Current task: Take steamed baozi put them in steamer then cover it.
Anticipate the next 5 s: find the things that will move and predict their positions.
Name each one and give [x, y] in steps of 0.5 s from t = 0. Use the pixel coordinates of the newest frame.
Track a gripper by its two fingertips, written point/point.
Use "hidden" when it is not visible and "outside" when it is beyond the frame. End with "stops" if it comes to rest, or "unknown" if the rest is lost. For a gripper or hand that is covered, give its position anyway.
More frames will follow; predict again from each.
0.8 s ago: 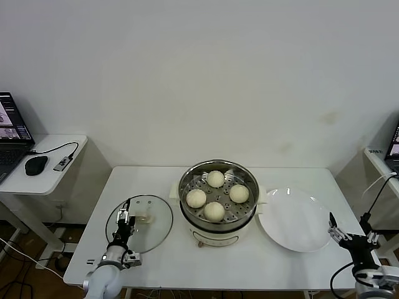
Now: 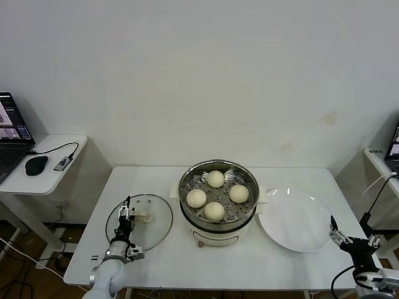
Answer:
glass steamer lid: [139, 224] [139, 224] [132, 224] [126, 217] [140, 204] [153, 191] [171, 187] [193, 189] [215, 190] [221, 191] [219, 191]
robot's left gripper: [131, 197]/[135, 210] [134, 202]/[135, 207] [129, 206]/[130, 207] [113, 197]/[114, 199] [103, 180]/[104, 181] [131, 167]/[132, 169] [171, 158]/[171, 160] [205, 157]/[205, 159] [219, 163]/[219, 165] [217, 165]/[217, 167] [215, 167]/[215, 169]

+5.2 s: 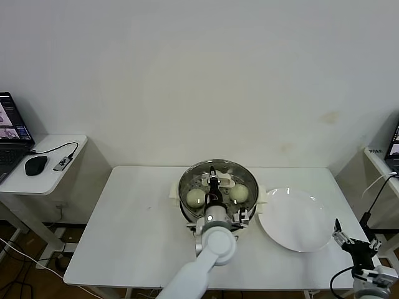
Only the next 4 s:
robot's left gripper: [214, 167]/[214, 169] [215, 168]/[215, 171] [219, 166]/[222, 181] [215, 167]/[220, 187] [188, 164]/[200, 184] [142, 171]/[165, 185] [126, 217]/[152, 224] [122, 241]/[148, 245] [123, 247]/[149, 251]
robot's right gripper: [370, 230]/[342, 222] [370, 230]/[341, 222] [370, 231]/[342, 223] [371, 231]/[342, 223] [367, 228]/[338, 221] [341, 227]/[315, 225] [324, 239]/[298, 240] [311, 247]/[285, 249] [312, 247]/[286, 250]

